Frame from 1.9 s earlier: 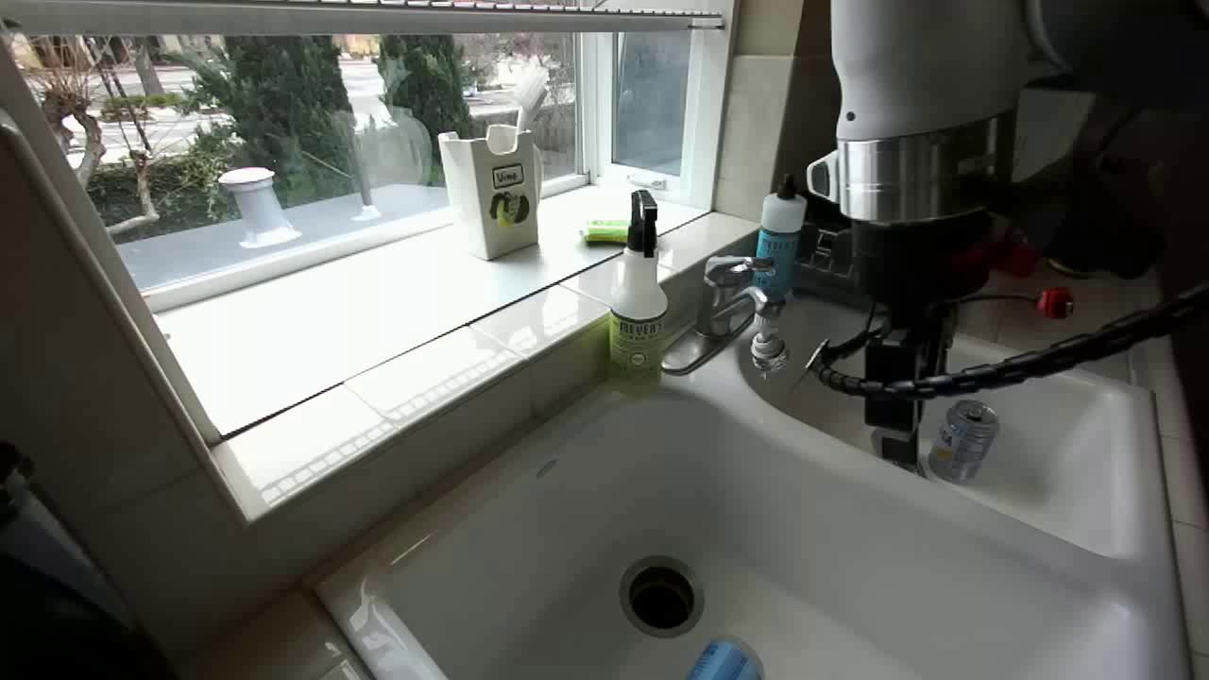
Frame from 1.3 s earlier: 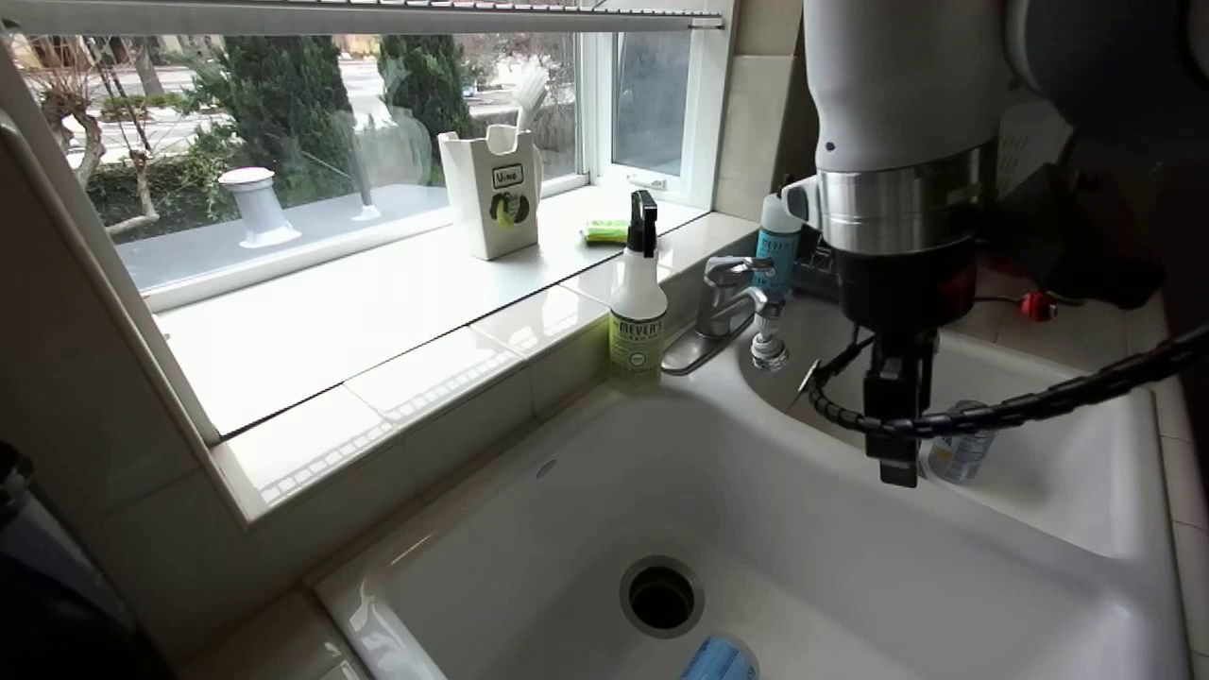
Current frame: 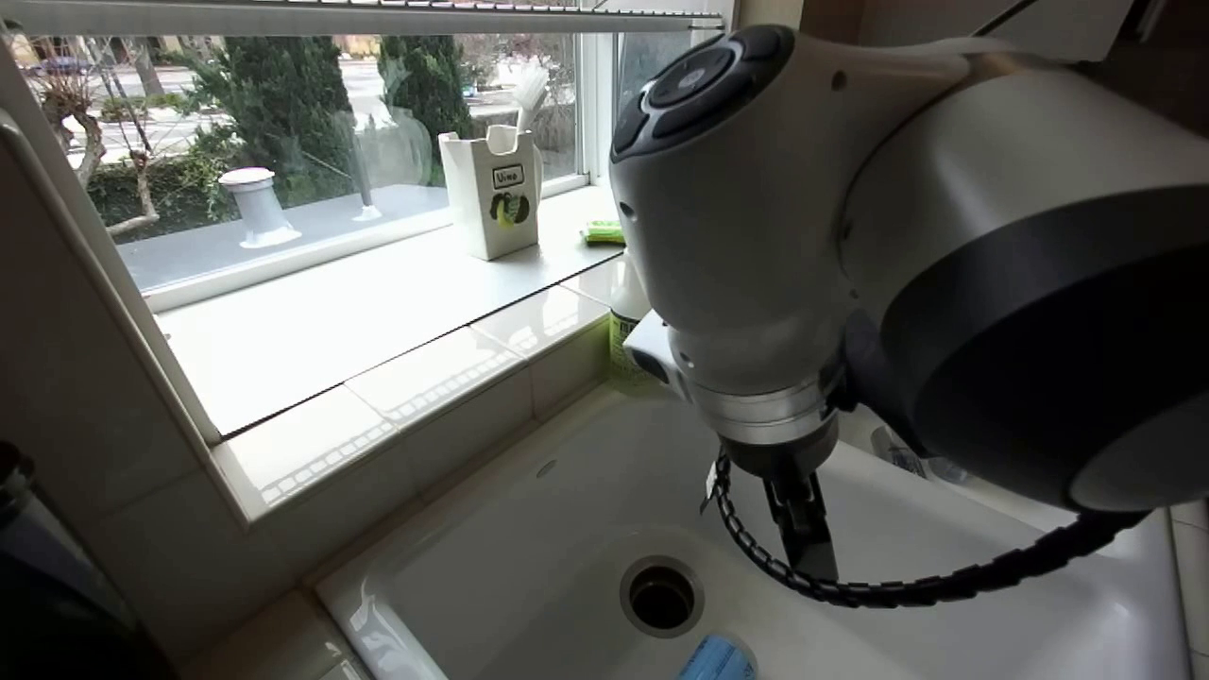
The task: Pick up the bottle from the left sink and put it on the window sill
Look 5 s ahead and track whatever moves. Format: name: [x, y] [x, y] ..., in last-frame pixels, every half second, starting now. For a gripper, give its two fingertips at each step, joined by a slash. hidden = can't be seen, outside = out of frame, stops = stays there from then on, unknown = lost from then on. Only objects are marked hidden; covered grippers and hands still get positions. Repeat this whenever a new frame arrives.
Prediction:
soap pump bottle with blue label: [708, 674] [708, 674] [708, 674] [708, 674] hidden hidden [708, 674] [708, 674] [688, 669] [662, 662] [630, 632]
gripper: [783, 457]/[809, 557] [708, 515]/[754, 604] [701, 594]/[765, 676] [706, 651]/outside [692, 677]/outside [680, 666]/outside [675, 675]/outside outside [672, 676]/outside [651, 645]/outside [626, 610]/[659, 675]

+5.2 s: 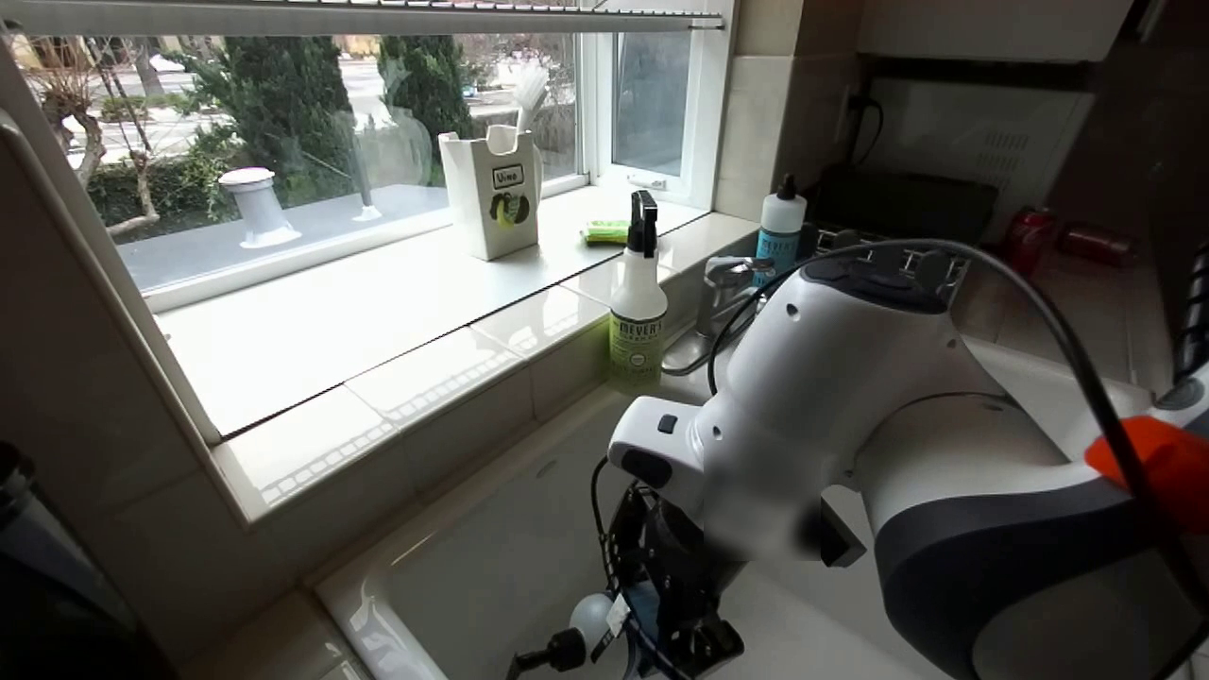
soap pump bottle with blue label: [616, 616] [563, 575] [549, 547] [503, 458] [453, 378] [428, 363] [404, 348] [384, 338] stops
gripper: [617, 593]/[647, 664] [576, 538]/[583, 619] [573, 526]/[577, 606] [526, 426]/[516, 501] [473, 334]/[448, 403] [442, 303]/[409, 360] [427, 310]/[391, 359] [409, 312]/[373, 360] [399, 313]/[362, 358] [393, 317]/[356, 362] [403, 314]/[367, 357]

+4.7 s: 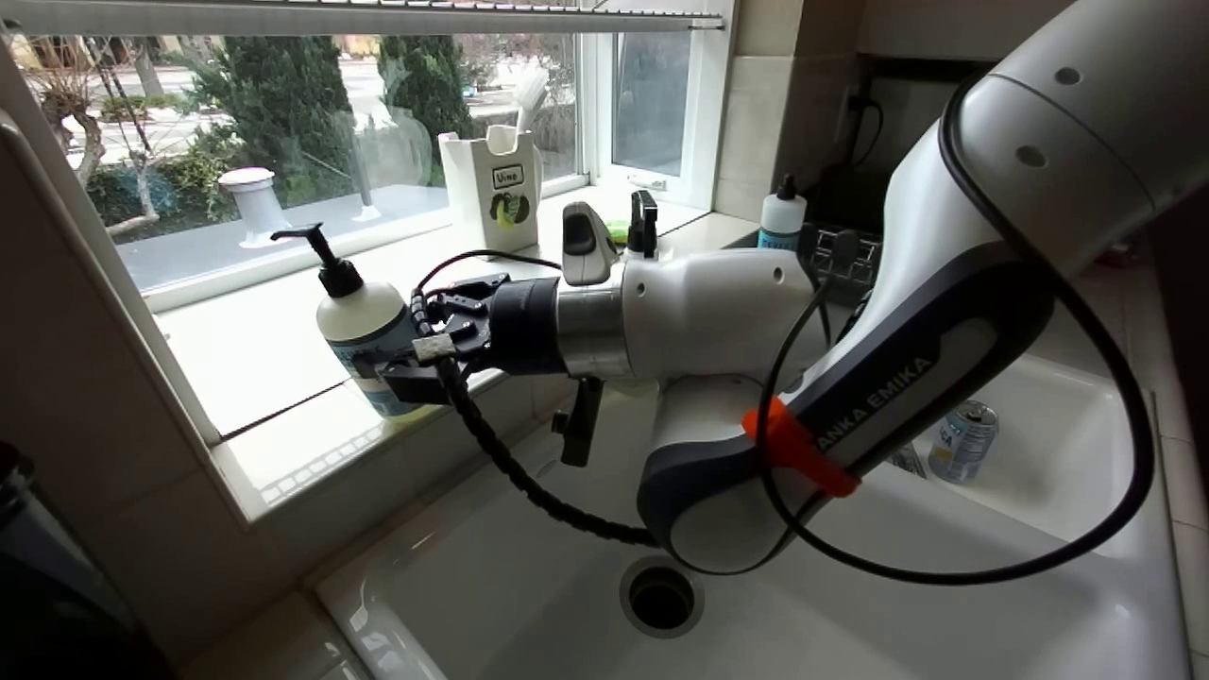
gripper: [397, 318]/[361, 364] [400, 312]/[364, 354] [408, 295]/[352, 349] [408, 299]/[344, 349] [439, 312]/[374, 372] [480, 331]/[422, 406] [506, 338]/[455, 436] [562, 331]/[531, 436] [571, 300]/[547, 407] [569, 296]/[544, 403] [582, 275]/[559, 384]

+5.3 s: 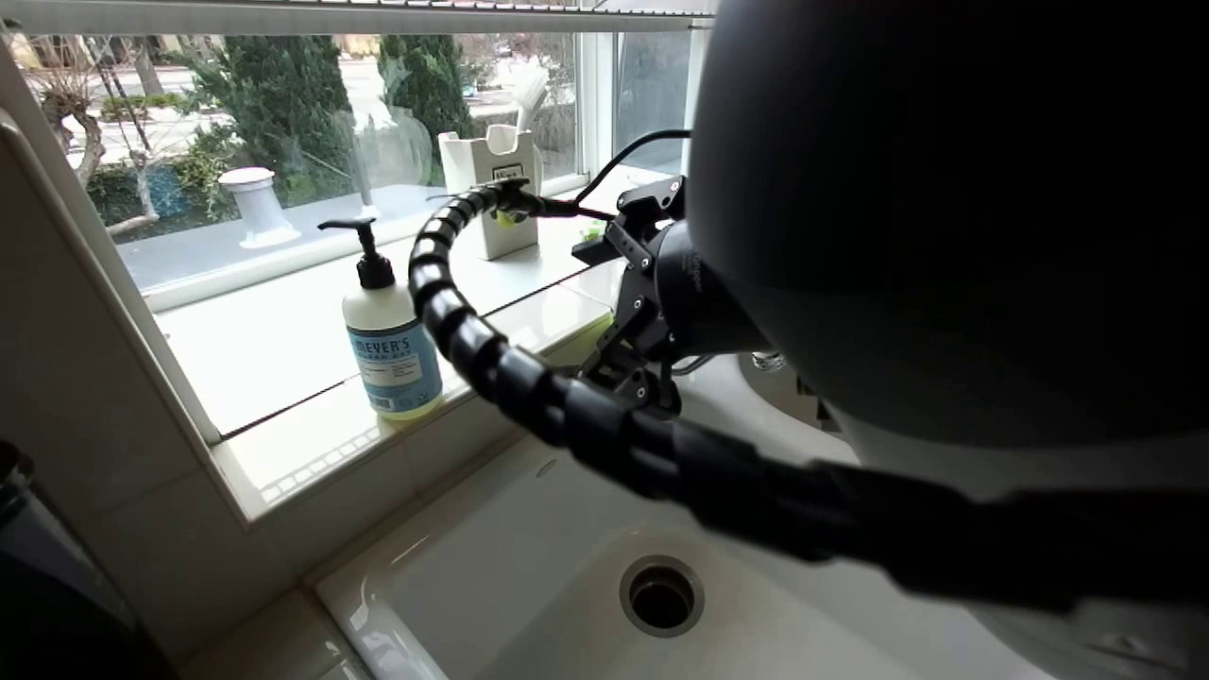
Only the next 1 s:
gripper: [581, 263]/[558, 374] [581, 259]/[558, 370] [624, 123]/[589, 238]

